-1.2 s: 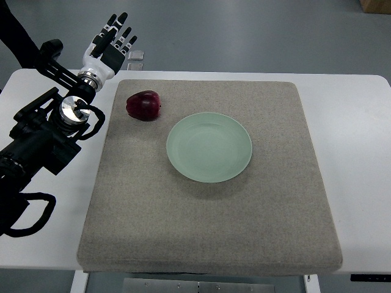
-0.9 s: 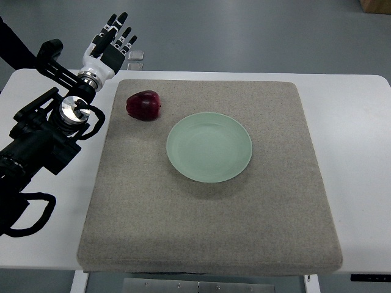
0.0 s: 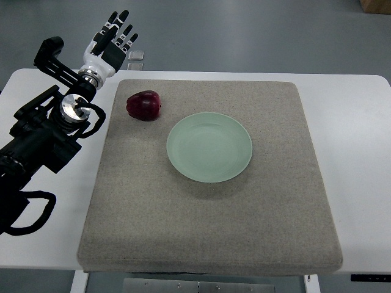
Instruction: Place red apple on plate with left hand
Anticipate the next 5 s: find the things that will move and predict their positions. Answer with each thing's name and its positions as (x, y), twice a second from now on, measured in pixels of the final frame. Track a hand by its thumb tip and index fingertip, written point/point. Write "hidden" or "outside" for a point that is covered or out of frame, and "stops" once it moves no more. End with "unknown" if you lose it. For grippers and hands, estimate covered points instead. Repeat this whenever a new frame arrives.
red apple: (144, 106) (144, 106) (144, 106) (144, 106) (144, 106) (144, 106) (144, 106) (164, 110) (190, 115) (210, 128) (213, 140)
black and white robot hand: (126, 12)/(115, 12) (153, 30)/(139, 15) (170, 60)/(164, 23) (162, 97)/(172, 55) (153, 116)/(170, 74) (148, 125)/(171, 89) (149, 122)/(166, 96) (168, 126)/(186, 103) (193, 132)/(211, 110) (211, 147)/(232, 125) (213, 157)/(237, 132)

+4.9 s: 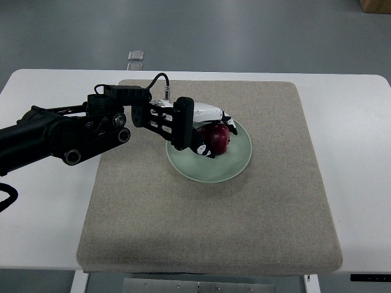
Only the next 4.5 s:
black and white robot hand: (214, 157)/(236, 134) (209, 159)/(241, 125) (191, 144)/(218, 109) (173, 121)/(191, 82) (159, 69)/(153, 35) (144, 27)/(121, 9) (131, 18)/(113, 9) (125, 18)/(114, 10) (125, 16)/(114, 8) (122, 14)/(111, 5)

